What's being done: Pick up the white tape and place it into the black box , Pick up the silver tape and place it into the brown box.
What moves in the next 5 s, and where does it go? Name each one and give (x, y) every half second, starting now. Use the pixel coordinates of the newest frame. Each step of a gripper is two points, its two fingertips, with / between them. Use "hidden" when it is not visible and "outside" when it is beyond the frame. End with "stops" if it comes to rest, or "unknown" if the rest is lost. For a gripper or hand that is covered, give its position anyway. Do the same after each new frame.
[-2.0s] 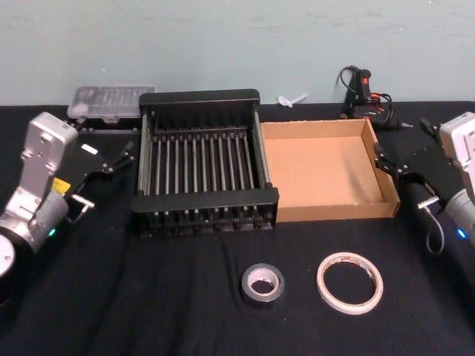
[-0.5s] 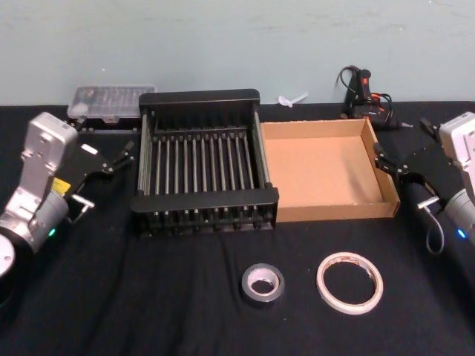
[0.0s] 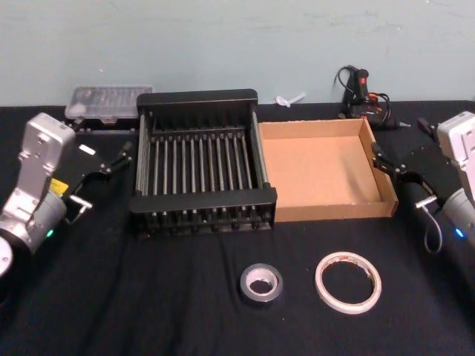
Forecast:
robot's right gripper: (377, 143)/(420, 122) (374, 144)/(417, 122) (361, 167)/(404, 146) (354, 218)/(395, 196) (355, 251)/(395, 230) (351, 268)/(389, 246) (351, 273)/(389, 251) stops

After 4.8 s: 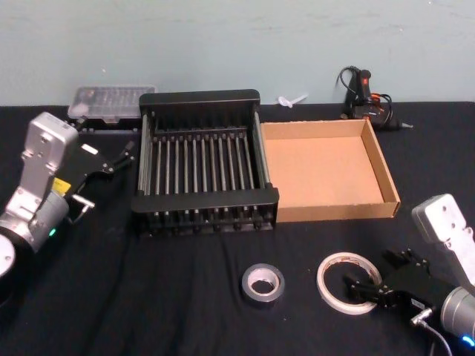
white tape roll: (349, 283) (350, 284) (351, 285) (352, 286) (350, 273) (350, 250) (354, 200) (333, 161) (292, 133) (250, 124) (221, 134)
robot's right gripper: (349, 276)/(387, 253) (352, 274)/(383, 255) (360, 269)/(376, 259) (368, 266)/(372, 264) (365, 261)/(369, 258) (369, 230)/(373, 227) (376, 181)/(381, 178) (355, 141)/(359, 139) (314, 109)/(318, 106) (265, 101)/(268, 99) (235, 114)/(238, 112)

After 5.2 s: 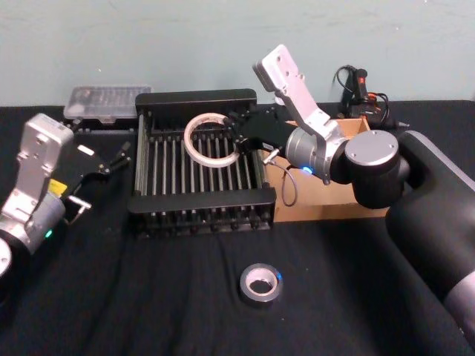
white tape roll: (212, 140) (216, 161) (220, 170) stops
robot's right gripper: (230, 120)/(233, 117) (228, 121)/(233, 117) (220, 126)/(239, 111) (214, 132)/(246, 106) (220, 130)/(252, 105) (252, 131)/(286, 106) (297, 157)/(333, 132) (311, 210)/(346, 183) (283, 247)/(315, 218) (260, 261)/(290, 230) (259, 269)/(288, 237)

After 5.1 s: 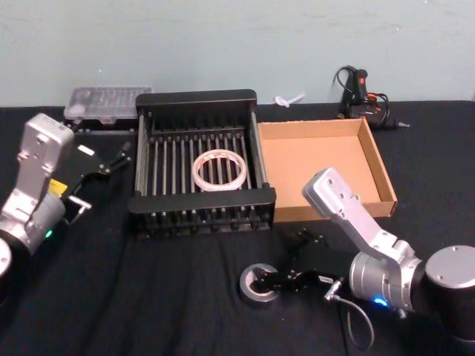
silver tape roll: (262, 286) (262, 286) (262, 284) (261, 279) (264, 275) (266, 271) (273, 251) (304, 193) (328, 144) (322, 134) (320, 150)
robot's right gripper: (259, 270)/(288, 239) (256, 274)/(285, 242) (257, 273)/(284, 244) (264, 265)/(278, 250) (270, 260)/(275, 255) (270, 258)/(275, 253) (279, 236)/(284, 230) (314, 180)/(320, 174) (337, 125)/(344, 122) (328, 122)/(335, 119) (324, 142)/(330, 139)

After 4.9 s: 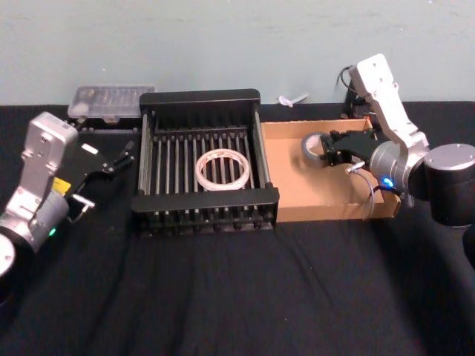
silver tape roll: (320, 150) (319, 153) (317, 165) stops
robot's right gripper: (324, 139)/(331, 136) (323, 142)/(330, 140) (315, 145)/(336, 136) (308, 148)/(344, 132) (309, 147)/(345, 131) (321, 128)/(361, 110) (328, 137)/(371, 118) stops

